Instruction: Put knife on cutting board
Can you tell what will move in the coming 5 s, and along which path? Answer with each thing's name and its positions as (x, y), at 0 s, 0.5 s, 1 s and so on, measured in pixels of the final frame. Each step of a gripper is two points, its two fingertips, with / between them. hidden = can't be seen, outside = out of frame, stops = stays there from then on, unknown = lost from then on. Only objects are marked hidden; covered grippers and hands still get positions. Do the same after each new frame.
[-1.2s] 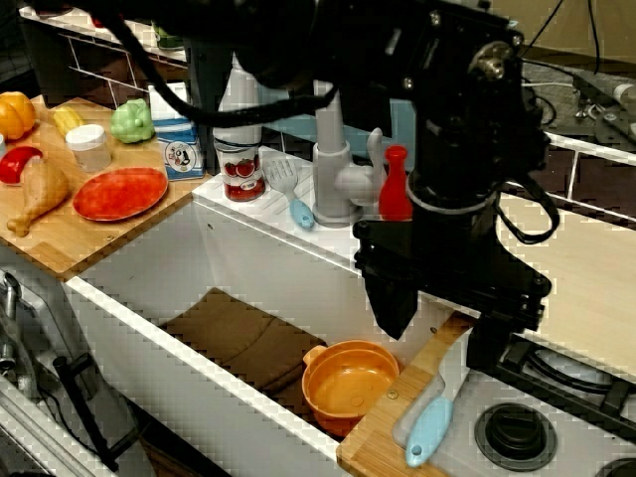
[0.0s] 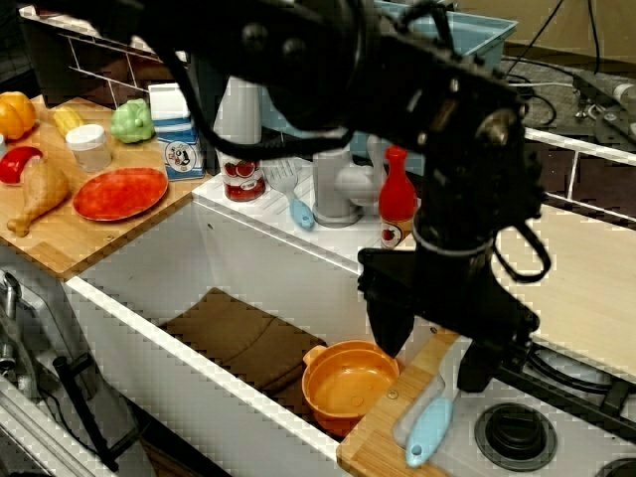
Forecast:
toy knife with blue handle: (439, 403) (439, 403) (439, 403) (435, 403) (430, 402) (435, 365) (447, 303) (471, 273) (503, 265) (529, 260) (528, 266)
black robot gripper: (392, 355)/(470, 391) (394, 375)/(472, 409) (402, 392)/(482, 423) (403, 401)/(466, 427) (403, 410)/(450, 432) (412, 378)/(454, 397) (426, 318)/(471, 336) (452, 268)/(502, 283) (486, 225)/(542, 234) (512, 191)/(575, 195) (506, 190)/(580, 195)

